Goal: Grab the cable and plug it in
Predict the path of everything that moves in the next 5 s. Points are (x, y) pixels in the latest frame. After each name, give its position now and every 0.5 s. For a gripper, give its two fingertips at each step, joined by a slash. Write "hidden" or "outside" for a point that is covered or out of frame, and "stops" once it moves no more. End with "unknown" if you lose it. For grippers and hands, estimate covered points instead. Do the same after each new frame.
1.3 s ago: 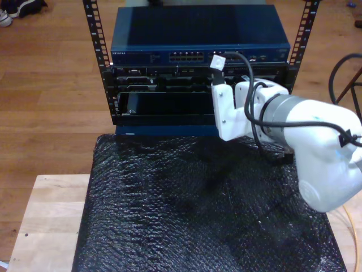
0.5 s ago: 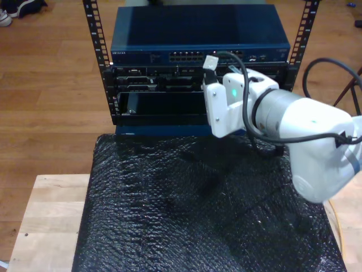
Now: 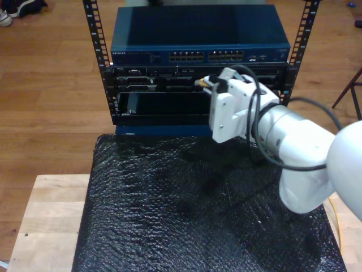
yellow ethernet cable: (291, 156) (296, 156) (301, 155) (305, 155) (306, 156) (305, 157) (305, 157) (304, 156) stops
robot's right gripper: (212, 84)/(213, 80) (226, 76)/(227, 71) (235, 78)/(236, 74) (242, 68)/(242, 64) (246, 65)/(246, 62) (247, 67)/(248, 64) (245, 68)/(246, 65) (248, 64)/(249, 61) (247, 63)/(248, 60) (246, 64)/(247, 60) (243, 61)/(244, 58)

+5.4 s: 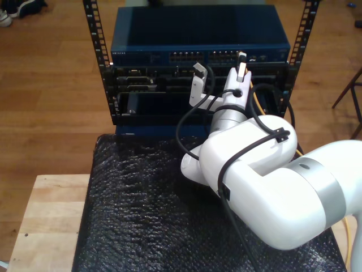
robot's right gripper: (243, 61)/(244, 58) (242, 61)/(243, 58) (245, 61)/(246, 58) (243, 64)/(246, 51) (252, 87)/(257, 66) (285, 113)/(290, 82) (346, 155)/(337, 120) outside outside outside outside

